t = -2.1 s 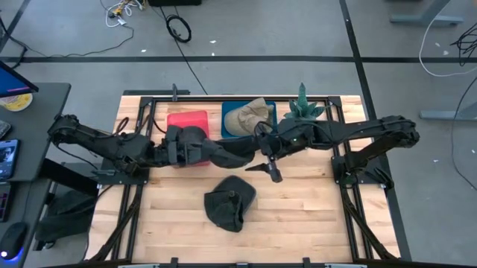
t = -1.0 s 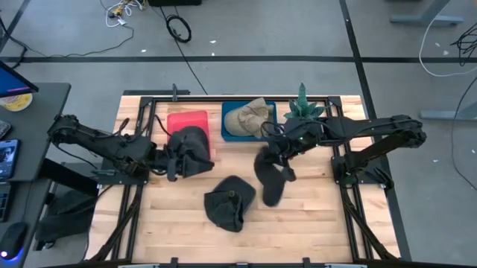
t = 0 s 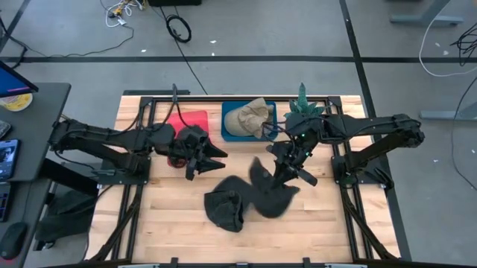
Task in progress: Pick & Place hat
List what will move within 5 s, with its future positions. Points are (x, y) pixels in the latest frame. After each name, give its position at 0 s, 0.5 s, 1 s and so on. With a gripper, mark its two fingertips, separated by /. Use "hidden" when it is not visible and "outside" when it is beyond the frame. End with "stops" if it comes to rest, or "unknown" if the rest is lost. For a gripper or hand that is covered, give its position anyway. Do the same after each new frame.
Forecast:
dark gray baseball cap: (271, 191) (262, 201) (251, 202) (245, 204) (243, 206) (240, 205) (238, 203) (239, 200) (242, 195) (239, 194) (229, 157)
robot's left gripper: (228, 156)/(225, 166) (228, 151)/(223, 162) (228, 158)/(221, 170) (232, 165)/(224, 176) (232, 173)/(224, 183) (231, 176)/(220, 185) (230, 177)/(220, 186) (226, 182)/(221, 185) (225, 183)/(225, 183) (229, 186)/(228, 186) (227, 153)/(227, 153)
robot's right gripper: (272, 188)/(272, 188) (256, 191)/(256, 191) (244, 194)/(244, 194) (242, 194)/(242, 194) (240, 194)/(240, 194) (242, 192)/(242, 192) (237, 187)/(237, 187) (237, 187)/(237, 187) (251, 194)/(248, 192) (267, 193)/(262, 190) (269, 154)/(269, 147)

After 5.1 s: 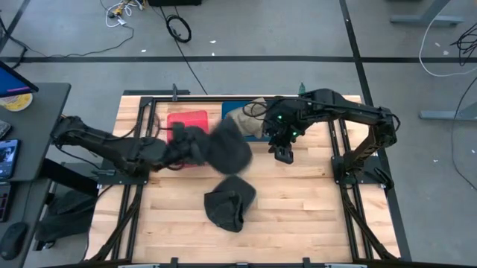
dark gray baseball cap: (227, 148) (189, 124) (189, 116) (190, 116) (193, 108) (191, 97) (185, 86) (183, 86) (184, 85) (204, 92) (223, 100)
robot's left gripper: (219, 136)/(219, 136) (189, 112)/(189, 112) (185, 98)/(185, 97) (185, 98)/(185, 98) (183, 93)/(184, 93) (168, 79)/(168, 79) (161, 77)/(161, 77) (162, 78)/(162, 78) (164, 79)/(164, 80) (165, 85)/(170, 91) (169, 97)/(187, 111)
robot's right gripper: (269, 153)/(269, 146) (268, 153)/(268, 146) (264, 152)/(264, 145) (242, 139)/(243, 132) (233, 111)/(236, 108) (224, 108)/(230, 105) (210, 98)/(217, 98) (207, 87)/(209, 88) (208, 85)/(208, 85) (228, 83)/(228, 83) (254, 89)/(254, 89)

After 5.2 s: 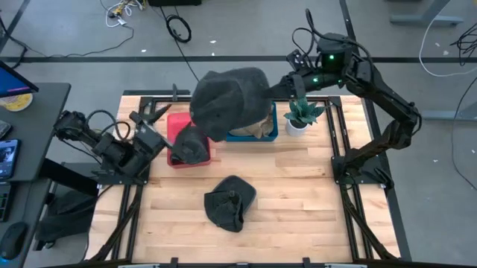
dark gray baseball cap: (231, 103) (230, 106) (231, 111) (232, 115) (234, 118) (233, 119) (231, 115) (227, 109) (221, 104) (213, 102) (206, 100)
robot's left gripper: (171, 104)/(191, 121) (187, 111)/(203, 128) (189, 107)/(205, 124) (189, 102)/(204, 117) (194, 104)/(208, 119) (205, 103)/(211, 108) (207, 103)/(207, 104) (201, 94)/(202, 95) (192, 88)/(193, 89) (177, 76)/(178, 76) (181, 82)/(182, 82)
robot's right gripper: (261, 93)/(261, 93) (262, 97)/(262, 97) (260, 98)/(260, 98) (261, 108)/(261, 108) (262, 111)/(262, 111) (255, 113)/(255, 113) (255, 111)/(254, 111) (254, 105)/(253, 105) (262, 118)/(258, 119) (262, 127)/(258, 126) (262, 130)/(258, 129)

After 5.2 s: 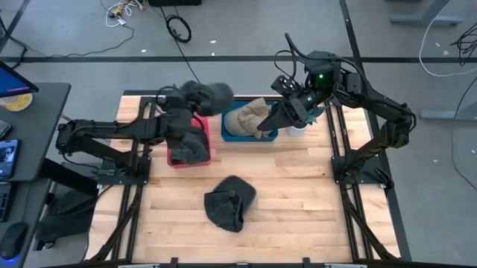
dark gray baseball cap: (203, 100) (198, 111) (193, 123) (188, 134) stops
robot's left gripper: (193, 86)/(194, 86) (171, 107)/(172, 107) (180, 117)/(181, 117) (173, 127)/(174, 126) (171, 125)/(172, 125) (179, 132)/(181, 132) (182, 139)/(195, 139) (176, 135)/(193, 135) (193, 155)/(205, 161) (195, 192)/(208, 195) (202, 214)/(217, 212)
robot's right gripper: (262, 130)/(258, 129) (264, 132)/(259, 130) (263, 130)/(259, 129) (263, 130)/(259, 129) (263, 131)/(259, 129) (263, 131)/(259, 129) (263, 131)/(259, 129) (263, 131)/(259, 129) (263, 139)/(263, 133) (265, 139)/(269, 128) (263, 150)/(267, 138)

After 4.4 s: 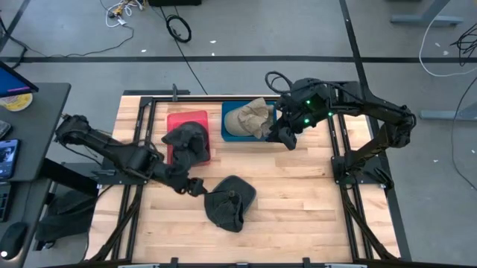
dark baseball cap with buckle: (230, 203) (230, 203) (230, 203) (228, 204) (224, 204) (221, 203) (220, 198) (208, 186) (210, 153) (205, 124) (196, 110)
robot's left gripper: (196, 187)/(207, 192) (199, 211)/(214, 209) (206, 223)/(221, 220) (205, 217)/(220, 216) (201, 212)/(210, 214) (201, 211)/(202, 211) (212, 199)/(213, 199) (201, 184)/(202, 184) (198, 146)/(199, 146) (196, 102)/(196, 103) (186, 81)/(186, 81)
robot's right gripper: (266, 141)/(269, 130) (264, 147)/(268, 135) (263, 155)/(266, 143) (263, 156)/(265, 144) (261, 155)/(262, 143) (259, 154)/(260, 141) (269, 151)/(268, 138) (272, 143)/(272, 131) (271, 142)/(271, 129) (269, 138)/(270, 127) (267, 134)/(269, 123)

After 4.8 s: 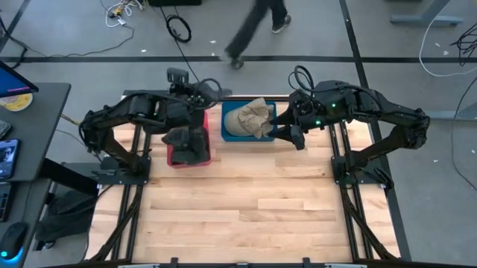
dark baseball cap with buckle: (200, 108) (192, 112) (190, 123) (192, 131) (194, 138) stops
crumpled dark baseball cap: (190, 147) (190, 147) (190, 147) (193, 151) (197, 155) stops
robot's left gripper: (190, 85)/(190, 85) (182, 86)/(182, 86) (177, 105)/(176, 106) (186, 134)/(186, 135) (198, 146)/(198, 147) (195, 149)/(195, 149) (198, 141)/(196, 152) (191, 139)/(189, 155) (193, 145)/(192, 163) (236, 146)/(238, 156) (244, 157)/(244, 157)

